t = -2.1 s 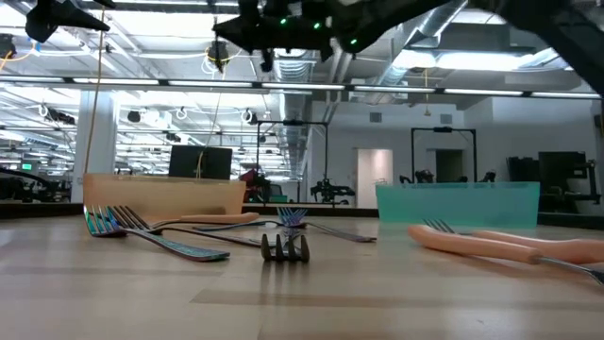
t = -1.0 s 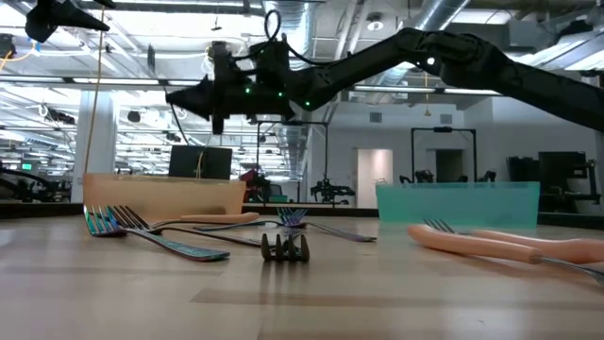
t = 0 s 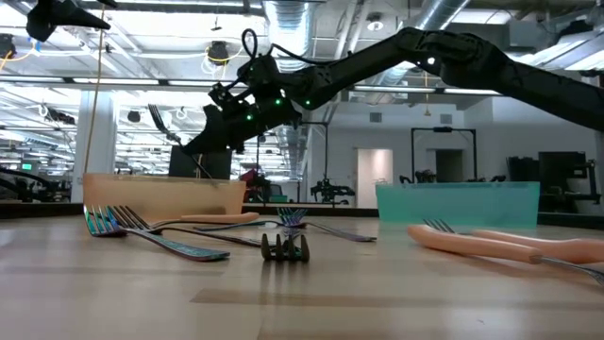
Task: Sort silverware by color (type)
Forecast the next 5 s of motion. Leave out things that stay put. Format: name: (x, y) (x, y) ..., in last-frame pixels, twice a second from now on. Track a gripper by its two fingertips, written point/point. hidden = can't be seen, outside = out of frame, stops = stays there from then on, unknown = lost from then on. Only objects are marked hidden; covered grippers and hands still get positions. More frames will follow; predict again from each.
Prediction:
dark metal fork: (180, 144) (185, 159) (179, 175) (174, 194) (173, 204) (175, 207) stops
orange plastic bin: (164, 197) (164, 197) (164, 197) (170, 194) (174, 193) (176, 196) stops
robot's right gripper: (184, 150)/(184, 150) (192, 168)/(192, 168) (182, 170)/(182, 170) (183, 201)/(184, 200) (182, 200)/(183, 199) (180, 172)/(184, 168) (255, 115)/(255, 115) (290, 177)/(290, 177) (266, 176)/(266, 176) (270, 176)/(270, 176) (249, 171)/(249, 171)

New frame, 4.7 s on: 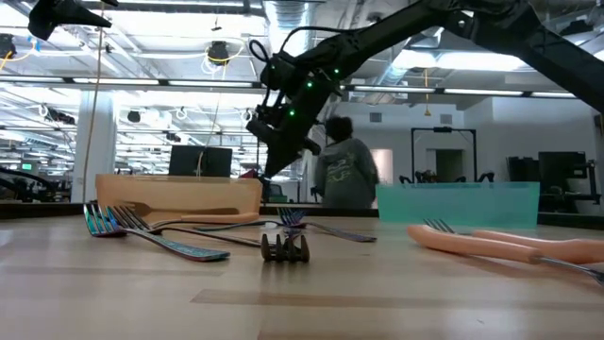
dark metal fork: (176, 210) (176, 210) (174, 210) (171, 210) (168, 210) (168, 210) (168, 210) (168, 210) (168, 210) (165, 210) (161, 211)
orange plastic bin: (178, 198) (178, 198) (174, 198) (169, 198) (164, 197) (164, 197) (164, 197) (164, 197) (164, 197) (160, 197) (156, 197)
robot's right gripper: (266, 177)/(266, 177) (246, 157)/(246, 157) (251, 178)/(251, 178) (243, 174)/(243, 174) (259, 164)/(259, 164) (251, 176)/(251, 176) (248, 177)/(248, 177) (254, 180)/(254, 180) (248, 176)/(248, 176) (260, 196)/(260, 196) (238, 178)/(238, 178)

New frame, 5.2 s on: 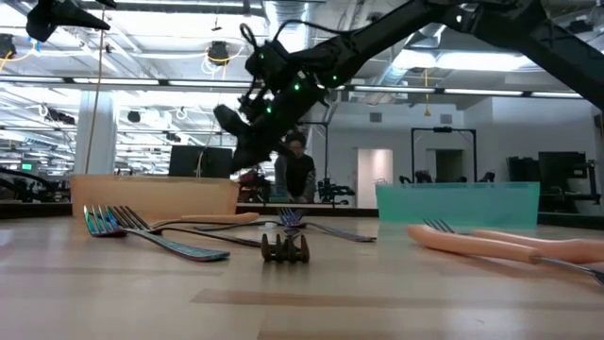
orange plastic bin: (155, 197) (166, 198) (178, 198) (180, 198) (168, 198) (147, 197) stops
robot's left gripper: (113, 29)/(119, 10) (113, 29)/(119, 10) (113, 29)/(119, 10) (113, 28)/(119, 10) (114, 28)/(120, 9) (114, 28)/(120, 9) (114, 28)/(120, 9) (113, 29)/(119, 10) (113, 29)/(119, 10) (102, 62)/(103, 61) (80, 112)/(80, 112)
robot's right gripper: (227, 171)/(227, 171) (234, 181)/(234, 181) (230, 181)/(230, 181) (275, 167)/(276, 167) (250, 181)/(250, 181) (232, 126)/(232, 126) (185, 125)/(186, 125) (187, 175)/(187, 175) (178, 141)/(178, 141) (226, 50)/(227, 50) outside

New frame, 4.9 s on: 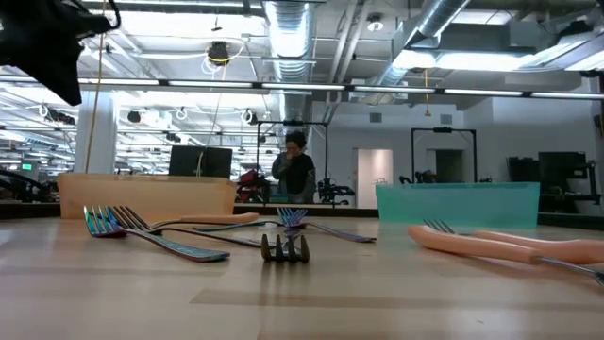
robot's left gripper: (81, 106)/(81, 106) (107, 136)/(107, 136) (91, 179)/(91, 179) (100, 184)/(100, 184) (149, 141)/(149, 141) (171, 101)/(171, 101) (166, 67)/(166, 67) (158, 70)/(158, 70) (158, 69)/(158, 69) (159, 76)/(159, 76) (153, 62)/(153, 62)
robot's right gripper: outside outside outside (297, 1)/(297, 1) (265, 82)/(265, 82) (222, 148)/(222, 148) (189, 174)/(189, 174) (184, 155)/(184, 155) (194, 186)/(194, 186) (201, 182)/(201, 182) (236, 97)/(236, 97)

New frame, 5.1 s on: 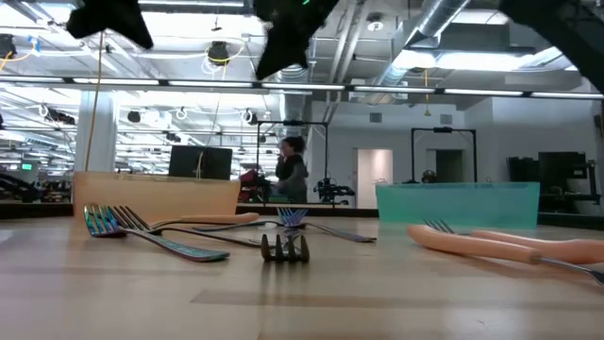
iridescent metal fork: (324, 228) (324, 228) (324, 228) (324, 228) (324, 228) (324, 228) (324, 228) (324, 228) (329, 207) (338, 176) (360, 108)
robot's left gripper: (153, 49)/(153, 49) (145, 4)/(145, 4) outside outside outside outside (135, 10)/(135, 10) (130, 26)/(130, 26) (132, 54)/(132, 54) (137, 57)/(137, 57) (138, 67)/(138, 67)
robot's right gripper: (251, 79)/(251, 79) (375, 52)/(375, 52) (445, 82)/(446, 83) (403, 176)/(406, 177) (319, 190)/(333, 194) (298, 199)/(313, 202) (297, 206)/(312, 208) (305, 240)/(321, 241) (314, 241)/(316, 241) (310, 174)/(312, 175) (334, 109)/(336, 110)

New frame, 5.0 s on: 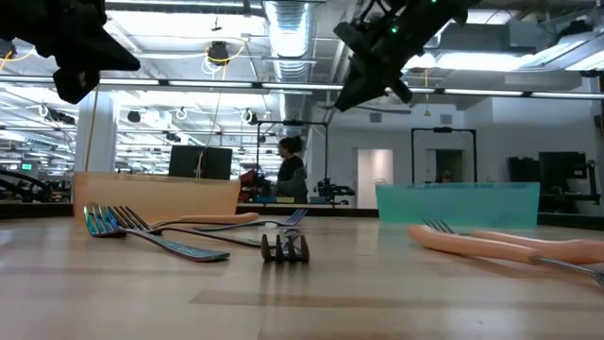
iridescent metal fork: (360, 108) (408, 97) (432, 121) (432, 165) (436, 191) (447, 206) (454, 214) (453, 215) hidden hidden hidden
robot's left gripper: (138, 67)/(138, 67) (134, 82)/(134, 82) (141, 83)/(141, 83) (140, 87)/(140, 87) (139, 88)/(139, 88) (139, 88)/(139, 88) (139, 88)/(139, 88) (139, 88)/(139, 88) (139, 88)/(139, 88) (137, 90)/(137, 90) (134, 91)/(134, 91)
robot's right gripper: (334, 109)/(336, 110) (388, 100)/(389, 100) (417, 121)/(418, 121) (421, 167)/(422, 168) (424, 197)/(425, 197) (437, 205)/(437, 205) (448, 217)/(449, 217) (451, 224)/(453, 225) (428, 195)/(431, 197) (387, 104)/(390, 110) (393, 77)/(398, 86)

